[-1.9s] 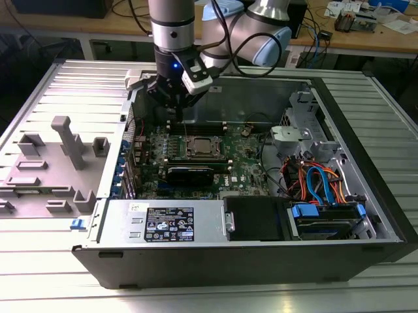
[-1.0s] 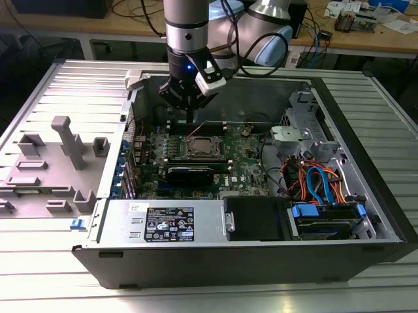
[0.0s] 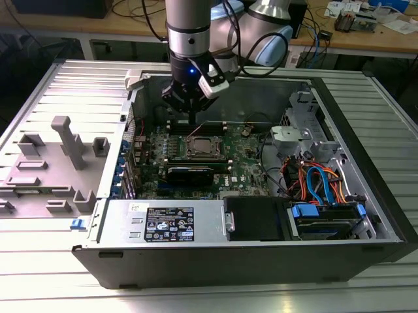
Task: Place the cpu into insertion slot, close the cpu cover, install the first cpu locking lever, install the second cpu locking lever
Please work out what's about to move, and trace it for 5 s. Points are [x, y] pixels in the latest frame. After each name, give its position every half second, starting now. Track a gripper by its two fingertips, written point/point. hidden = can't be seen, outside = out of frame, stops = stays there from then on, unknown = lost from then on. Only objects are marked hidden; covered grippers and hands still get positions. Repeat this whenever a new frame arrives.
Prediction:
gripper: [192, 123]/[192, 123] [195, 124]/[195, 124] [195, 125]/[195, 125] [196, 125]/[196, 125] [199, 124]/[198, 124] [200, 125]/[199, 125] [201, 125]/[201, 125] [205, 127]/[204, 127] stops

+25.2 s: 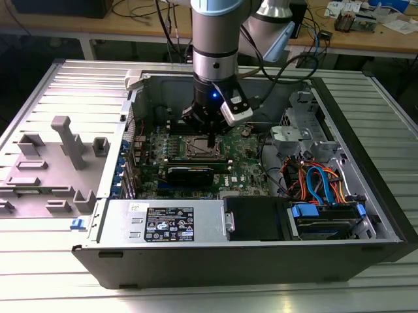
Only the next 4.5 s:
gripper: [211, 145]/[211, 145] [209, 145]/[208, 145] [206, 148]/[206, 148] [204, 150]/[204, 150] [201, 150]/[201, 150] [201, 151]/[200, 151] [199, 151]/[199, 151] [197, 152]/[197, 152] stops

